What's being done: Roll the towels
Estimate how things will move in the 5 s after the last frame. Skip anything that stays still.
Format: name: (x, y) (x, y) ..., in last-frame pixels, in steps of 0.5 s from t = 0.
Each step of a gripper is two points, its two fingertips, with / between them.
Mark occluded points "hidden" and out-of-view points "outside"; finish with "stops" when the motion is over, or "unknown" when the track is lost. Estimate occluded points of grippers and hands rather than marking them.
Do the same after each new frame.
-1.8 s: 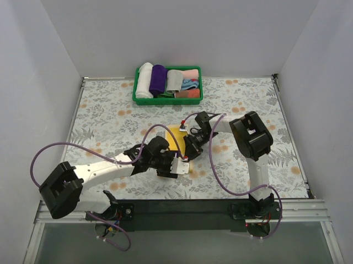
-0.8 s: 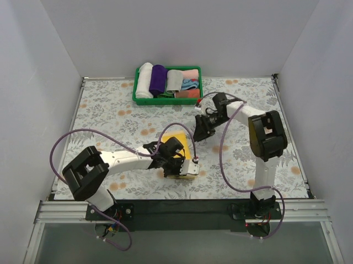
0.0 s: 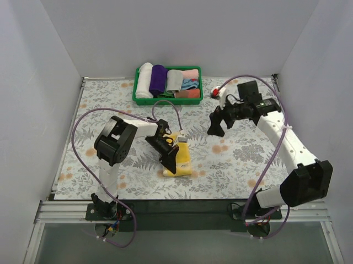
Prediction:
yellow towel: (177, 156) (177, 155) (175, 155) (174, 155) (173, 156) (173, 156) (173, 156) (173, 156) (173, 156) (172, 156) (170, 157)
robot's left gripper: (175, 172)/(175, 173) (175, 172)/(176, 172) (175, 171)/(175, 172) (162, 158)/(163, 160) (150, 137)/(154, 147) (170, 162)/(166, 177) (172, 164)/(170, 172) (171, 169)/(170, 173) (171, 167)/(170, 170) stops
robot's right gripper: (207, 132)/(214, 119) (185, 171)/(186, 159) (180, 171)/(180, 169) (176, 172)/(176, 171) (177, 171)/(177, 170) (177, 170)/(177, 170) (176, 170)/(177, 170) (179, 161)/(182, 162) (197, 137)/(201, 133) (184, 161)/(186, 149) (175, 172)/(174, 162)

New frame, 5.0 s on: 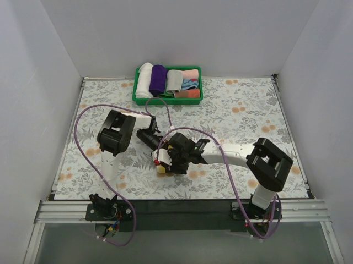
yellow towel: (170, 157) (169, 157) (169, 158) (172, 160) (174, 164) (176, 167) (176, 165) (176, 164) hidden hidden hidden
robot's left gripper: (168, 167)/(168, 168) (161, 160)/(162, 163) (137, 132)/(141, 142) (159, 160)/(156, 175) (170, 163)/(167, 174) (174, 169)/(172, 173) (173, 168)/(172, 171) (173, 167)/(173, 168) (171, 167)/(171, 167) (170, 167)/(170, 168) (163, 161)/(163, 165)
robot's right gripper: (175, 172)/(174, 162) (173, 168)/(172, 166) (172, 169)/(172, 168) (174, 170)/(175, 170) (175, 169)/(176, 169) (181, 157)/(185, 157) (202, 136)/(207, 130) (188, 167)/(189, 152) (181, 177)/(179, 162) (176, 167)/(176, 165) (175, 170)/(175, 168)

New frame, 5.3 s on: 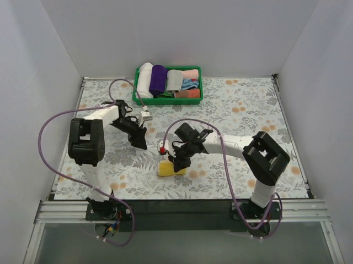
yellow towel: (172, 168) (173, 168) (174, 168) (177, 167) (178, 167) (177, 171) (176, 174) (178, 171) (185, 148) (196, 76) (192, 72)
robot's left gripper: (146, 143)/(148, 149) (152, 149)/(152, 163) (172, 161)/(168, 174) (172, 166)/(171, 171) (174, 165)/(173, 169) (174, 171)/(173, 173) (172, 173)/(171, 175) (171, 172)/(170, 175) (153, 120)/(156, 131) (150, 112)/(156, 123) (149, 122)/(156, 133)
robot's right gripper: (175, 170)/(175, 169) (175, 169)/(175, 168) (176, 170)/(176, 170) (179, 167)/(179, 166) (206, 141)/(209, 133) (194, 169)/(195, 155) (181, 181)/(180, 165) (181, 175)/(181, 172) (190, 160)/(191, 156) (198, 85)/(202, 83) (192, 79)/(196, 79)

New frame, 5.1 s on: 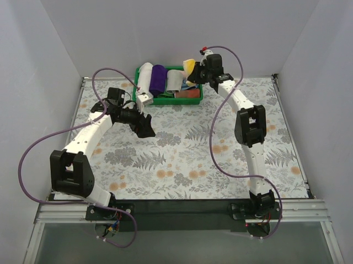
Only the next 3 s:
yellow towel: (190, 71) (185, 79) stops
robot's left gripper: (149, 125)/(156, 135) (148, 129)/(155, 139) (149, 130)/(155, 140) (149, 130)/(156, 140) (149, 131)/(156, 140) (146, 127)/(155, 138) (132, 107)/(145, 118)
robot's right gripper: (189, 79)/(193, 79) (184, 85)/(187, 85) (181, 86)/(184, 87) (182, 86)/(187, 88) (181, 84)/(192, 87) (179, 79)/(194, 81) (193, 93)/(210, 85)

